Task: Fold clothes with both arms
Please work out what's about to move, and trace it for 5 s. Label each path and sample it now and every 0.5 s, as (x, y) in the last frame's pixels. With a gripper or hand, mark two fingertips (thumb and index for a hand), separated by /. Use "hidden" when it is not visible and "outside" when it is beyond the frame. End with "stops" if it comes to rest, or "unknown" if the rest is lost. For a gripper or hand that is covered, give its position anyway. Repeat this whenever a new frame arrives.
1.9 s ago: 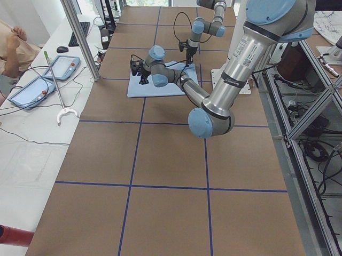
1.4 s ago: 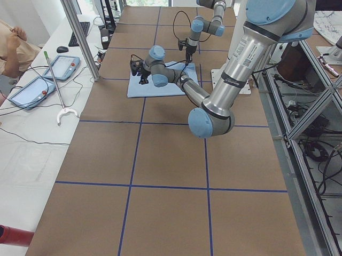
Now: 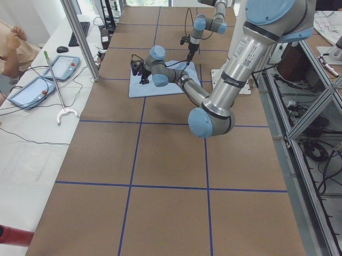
robot's left gripper: (141, 83)/(139, 76) (141, 84)/(140, 76) (141, 83)/(140, 76) (141, 83)/(140, 75) (141, 83)/(140, 75) (142, 83)/(140, 75) (142, 83)/(140, 75) (142, 82)/(141, 75) (156, 82)/(154, 75) (184, 87)/(181, 79) (199, 93)/(196, 86)
robot's right gripper: (188, 65)/(191, 61) (187, 66)/(192, 62) (187, 68)/(192, 63) (187, 69)/(191, 65) (187, 69)/(191, 66) (187, 69)/(191, 66) (188, 68)/(189, 67) (189, 67)/(189, 67) (191, 67)/(192, 67) (195, 67)/(195, 67) (195, 67)/(195, 66)

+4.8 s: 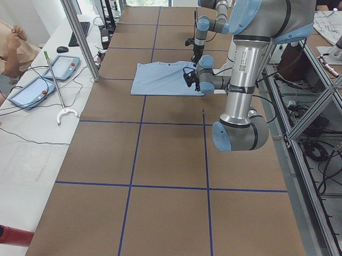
light blue shirt: (167, 79) (167, 79) (167, 79) (167, 79) (167, 78) (168, 78) (164, 78) (158, 78) (156, 78) (154, 79) (153, 79)
robot's left gripper: (195, 90)/(192, 83) (200, 95)/(197, 88) (203, 96)/(200, 90) (203, 96)/(201, 92) (203, 91)/(203, 91) (204, 79)/(203, 78) (189, 70)/(189, 69) (165, 72)/(164, 72) (152, 79)/(152, 78) (127, 91)/(126, 86) (123, 95)/(124, 83)
robot's right gripper: (195, 67)/(195, 67) (194, 66)/(195, 66) (194, 66)/(194, 66) (194, 66)/(194, 66) (193, 66)/(194, 65) (194, 61)/(194, 61) (186, 55)/(187, 55) (166, 54)/(167, 54) (153, 61)/(153, 60) (134, 61)/(137, 60) (128, 52)/(134, 48)

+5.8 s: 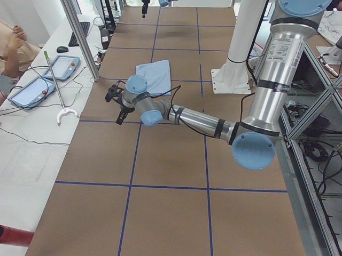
hand on the left: (14, 35)/(20, 36) (14, 34)/(20, 35) (14, 32)/(20, 34) (14, 32)/(20, 34) (13, 33)/(19, 34) (13, 33)/(19, 35) (13, 34)/(18, 35) (23, 37)/(29, 39) (35, 40)/(40, 43) (38, 42)/(43, 46) (41, 44)/(45, 48)
hand on the right: (16, 33)/(14, 30) (17, 34)/(15, 31) (18, 34)/(16, 31) (19, 35)/(16, 31) (19, 35)/(15, 32) (19, 35)/(15, 32) (19, 36)/(15, 33) (26, 36)/(26, 36) (34, 37)/(37, 40) (37, 39)/(40, 42) (38, 40)/(42, 44)
robot's left gripper: (120, 122)/(127, 109) (115, 150)/(125, 136) (123, 158)/(130, 141) (127, 161)/(134, 144) (129, 163)/(136, 146) (130, 164)/(137, 146) (134, 164)/(140, 146) (138, 157)/(144, 140) (142, 156)/(149, 138) stops
robot's right gripper: (144, 19)/(146, 15) (160, 9)/(161, 5) (166, 11)/(167, 7) (165, 12)/(166, 9) (166, 6)/(167, 2) (168, 2)/outside (168, 4)/outside (167, 4)/outside (167, 5)/(167, 0) (167, 7)/(166, 2) (165, 7)/(165, 3)

